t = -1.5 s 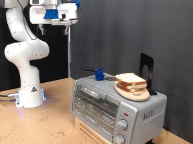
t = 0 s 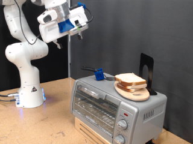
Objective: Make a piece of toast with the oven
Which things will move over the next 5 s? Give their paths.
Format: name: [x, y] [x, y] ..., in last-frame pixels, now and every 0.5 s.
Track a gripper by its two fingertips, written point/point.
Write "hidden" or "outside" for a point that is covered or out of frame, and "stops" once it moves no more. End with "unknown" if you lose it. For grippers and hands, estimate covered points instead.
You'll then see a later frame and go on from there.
glass toaster oven door: [95, 108] [95, 108] [95, 108] [95, 108] [95, 108] [93, 109] [88, 114] [84, 119] [81, 125] [79, 129] [78, 132]
gripper: [62, 47]/[79, 40] [69, 59]/[87, 52] [74, 66]/[92, 60] [72, 76]/[89, 70] [71, 86]/[88, 80] [63, 91]/[81, 87] [48, 96]/[67, 94] [37, 105]/[57, 104] [32, 114]/[53, 113] [34, 121]/[55, 121] [31, 127]/[53, 127]

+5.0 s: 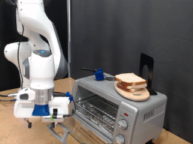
glass toaster oven door: [78, 132] [77, 135] [76, 137] stops
gripper: [31, 127]/[53, 127] [29, 135]/[50, 136] [29, 141]/[50, 142] [23, 138]/[44, 139] [23, 134]/[43, 134] [35, 122]/[55, 116] [39, 105]/[58, 97] [51, 96]/[67, 85] [64, 81]/[75, 66] [66, 73]/[77, 58] [69, 67]/[79, 52]

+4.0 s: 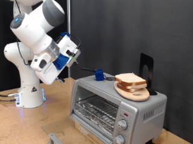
gripper: [64, 81]/[75, 66] [66, 73]/[77, 58] [69, 67]/[79, 52] [77, 59]/[86, 49] [84, 56]/[89, 48] [92, 45]/[92, 40] [90, 44]/[92, 40] [91, 46]/[93, 43] [93, 54]/[95, 50] [96, 61]/[96, 57] [96, 66]/[97, 62]

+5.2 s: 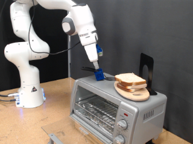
gripper: [97, 68]/[97, 64] [98, 72]/[98, 68] [99, 75]/[99, 71] [100, 76]/[99, 72] [100, 77]/[100, 73] [100, 77]/[100, 73] [100, 76]/[100, 74] [100, 76]/[100, 74] [100, 77]/[100, 73] [100, 78]/[100, 73] [99, 77]/[100, 72]

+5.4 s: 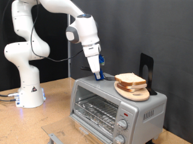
black spatula with blue grip block: [101, 75] [101, 75] [101, 75] [101, 75] [101, 74] [102, 74] [102, 64] [102, 60] [93, 61] [77, 63] [72, 67]
gripper: [99, 77]/[99, 72] [99, 77]/[99, 72] [99, 77]/[99, 72] [99, 78]/[99, 73] [99, 77]/[99, 74] [99, 76]/[100, 74] [101, 65]/[101, 62] [102, 63]/[103, 59] [89, 64]/[92, 61] [71, 67]/[76, 63] [64, 68]/[69, 64]

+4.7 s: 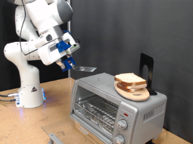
black spatula with blue grip block: [71, 64] [73, 68] [74, 72] [77, 74] [81, 76] [84, 78] [87, 78] [90, 77] [92, 76] [93, 75] [96, 75]
gripper: [65, 67]/[70, 64] [65, 68]/[69, 64] [69, 73]/[71, 70] [72, 76]/[73, 73] [77, 80]/[78, 77] [81, 81]/[82, 78] [84, 81]/[85, 78] [87, 80]/[88, 78] [89, 78]/[90, 76] [90, 78]/[91, 75] [92, 79]/[93, 75]

